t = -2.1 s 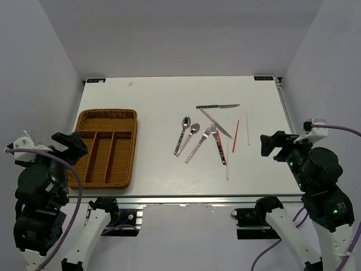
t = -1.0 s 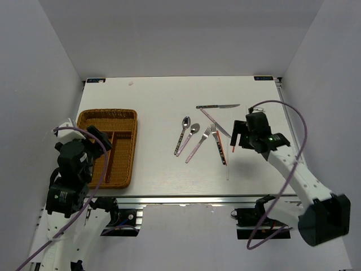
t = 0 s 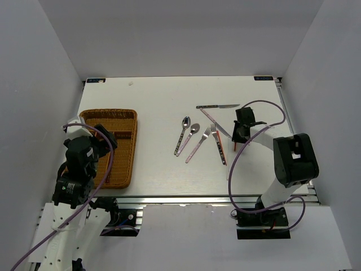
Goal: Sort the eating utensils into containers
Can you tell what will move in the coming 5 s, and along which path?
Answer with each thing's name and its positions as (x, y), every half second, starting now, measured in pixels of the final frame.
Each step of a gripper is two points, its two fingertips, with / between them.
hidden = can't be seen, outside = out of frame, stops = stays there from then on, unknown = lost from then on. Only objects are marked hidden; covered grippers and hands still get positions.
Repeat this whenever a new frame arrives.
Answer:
orange chopstick: (236, 135) (221, 128) (171, 137) (147, 136) (131, 136) (119, 152) (123, 158) stops
white chopstick: (248, 126) (248, 126) (248, 126) (248, 126) (248, 126) (248, 126) (248, 126) (248, 126) (248, 126) (233, 127) (188, 129)
robot's left gripper: (92, 142)/(111, 133) (123, 132)/(137, 127) (148, 127)/(156, 125) (153, 126)/(153, 126) (117, 128)/(117, 128) (117, 143)/(117, 143) (105, 146)/(124, 146) (74, 120)/(98, 110) (64, 125)/(87, 121) (84, 125)/(107, 124) (151, 126)/(161, 128)
robot's right gripper: (236, 140)/(236, 140) (217, 130)/(217, 130) (172, 144)/(172, 144) (154, 147)/(155, 147) (193, 127)/(208, 125) (219, 133)/(237, 132) (225, 130)/(244, 130) (244, 128)/(261, 132) (242, 132)/(253, 134) (247, 132)/(247, 132) (188, 131)/(188, 131)

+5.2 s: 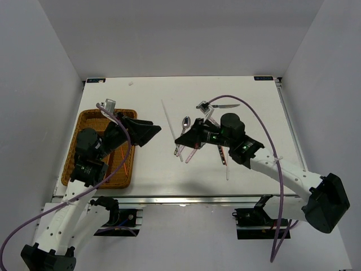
white chopstick: (172, 130) (158, 134) (150, 129) (123, 141) (118, 153) (119, 161) stops
white chopstick: (227, 159) (227, 159) (227, 159) (227, 159) (227, 159) (227, 159) (227, 159) (228, 158) (228, 151) (212, 143) (183, 145)
robot's left gripper: (152, 122)/(160, 126) (154, 125)/(159, 127) (153, 120)/(153, 120) (114, 125)/(114, 125) (118, 143)/(121, 143) (107, 144)/(126, 143) (89, 118)/(111, 112) (91, 126)/(114, 122) (97, 127)/(119, 123) (146, 120)/(155, 123) (160, 120)/(165, 126)
robot's right gripper: (175, 140)/(175, 140) (160, 145)/(160, 145) (161, 145)/(166, 140) (204, 129)/(220, 126) (216, 140)/(233, 137) (216, 146)/(233, 144) (225, 150)/(233, 150) (227, 153)/(229, 153) (230, 153)/(230, 153) (210, 136)/(210, 136) (182, 141)/(182, 141)

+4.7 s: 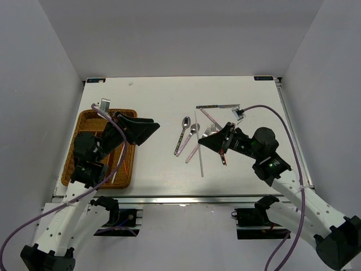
white chopstick: (199, 144) (174, 146) (159, 148) (135, 152) (121, 155) (119, 158) (117, 161) stops
orange chopstick: (222, 148) (222, 148) (222, 148) (222, 148) (222, 148) (222, 148) (222, 148) (222, 148) (222, 148) (224, 151) (227, 156)
robot's left gripper: (153, 120)/(159, 124) (163, 122)/(168, 127) (167, 125)/(167, 125) (126, 119)/(126, 119) (121, 133)/(121, 133) (111, 134)/(124, 135) (98, 122)/(119, 115) (106, 139)/(126, 134) (113, 136)/(133, 133) (114, 136)/(134, 133) (126, 135)/(144, 134)
robot's right gripper: (199, 139)/(199, 139) (173, 142)/(173, 142) (162, 143)/(164, 142) (192, 137)/(203, 131) (197, 145)/(211, 139) (198, 145)/(213, 139) (205, 139)/(222, 138) (224, 141)/(232, 141) (219, 138)/(225, 138) (220, 135)/(222, 135) (225, 144)/(225, 144)

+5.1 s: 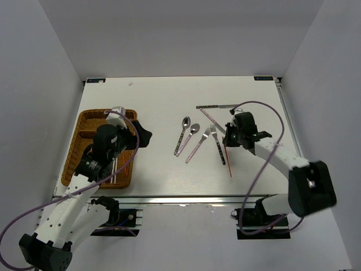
orange chopstick: (227, 157) (212, 142) (200, 144) (187, 132) (136, 138) (123, 146) (122, 155) stops
black-handled fork: (218, 145) (218, 145) (218, 145) (218, 145) (218, 145) (218, 145) (218, 145) (218, 145) (219, 144) (220, 143) (210, 141)
robot's left gripper: (134, 134)/(151, 133) (186, 144)/(195, 152) (199, 143)/(207, 150) (192, 131)/(192, 131) (116, 132)/(116, 132) (115, 143)/(115, 143) (109, 146)/(125, 147) (104, 125)/(124, 118) (111, 130)/(132, 125) (117, 137)/(136, 133) (161, 137)/(172, 133)
robot's right gripper: (224, 142)/(224, 142) (213, 121)/(213, 121) (202, 126)/(202, 126) (203, 124)/(212, 123) (212, 130)/(226, 129) (211, 135)/(226, 133) (208, 135)/(223, 133) (205, 137)/(221, 135) (218, 145)/(227, 144) (221, 146)/(221, 146) (202, 143)/(203, 142)

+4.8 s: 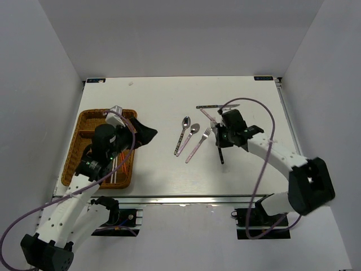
black-handled fork: (218, 141) (194, 141) (180, 138) (129, 138) hidden (103, 154) (104, 157) (104, 157) (104, 157) (104, 157) hidden
robot's left gripper: (143, 135)/(156, 131) (179, 134)/(189, 132) (185, 132)/(185, 132) (134, 120)/(134, 120) (96, 132)/(96, 132) (99, 143)/(99, 143) (89, 145)/(103, 146) (91, 132)/(111, 125) (101, 138)/(119, 131) (103, 138)/(122, 132) (124, 135)/(140, 131)
robot's right gripper: (217, 144)/(218, 144) (188, 147)/(190, 146) (181, 145)/(182, 144) (200, 132)/(217, 129) (204, 146)/(219, 142) (203, 146)/(217, 141) (201, 146)/(216, 141) (199, 138)/(217, 138) (190, 141)/(205, 143) (193, 148)/(199, 149) (203, 148)/(204, 149)

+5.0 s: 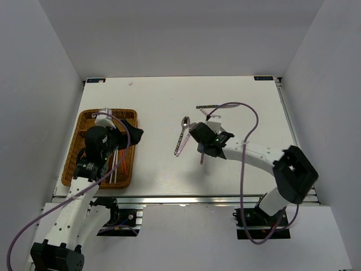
pink-handled fork: (204, 143) (187, 140) (177, 137) hidden (108, 155) (107, 160) stops
pink-handled spoon: (187, 139) (187, 139) (187, 139) (187, 139) (187, 139) (187, 139) (187, 139) (187, 139) (187, 139) (192, 141) (181, 147)
robot's left gripper: (127, 135)/(142, 131) (170, 136)/(182, 133) (181, 133)/(182, 133) (134, 117)/(134, 117) (97, 141)/(97, 141) (92, 145)/(102, 145) (83, 136)/(102, 130) (99, 137)/(119, 130) (107, 140)/(126, 135) (111, 141)/(130, 136) (136, 135)/(148, 128)
robot's right gripper: (203, 147)/(205, 147) (189, 145)/(190, 145) (179, 147)/(180, 147) (194, 137)/(212, 135) (207, 138)/(226, 136) (204, 141)/(222, 137) (194, 139)/(212, 137) (184, 134)/(194, 135) (186, 138)/(194, 139) (191, 137)/(193, 138) (191, 148)/(192, 148)

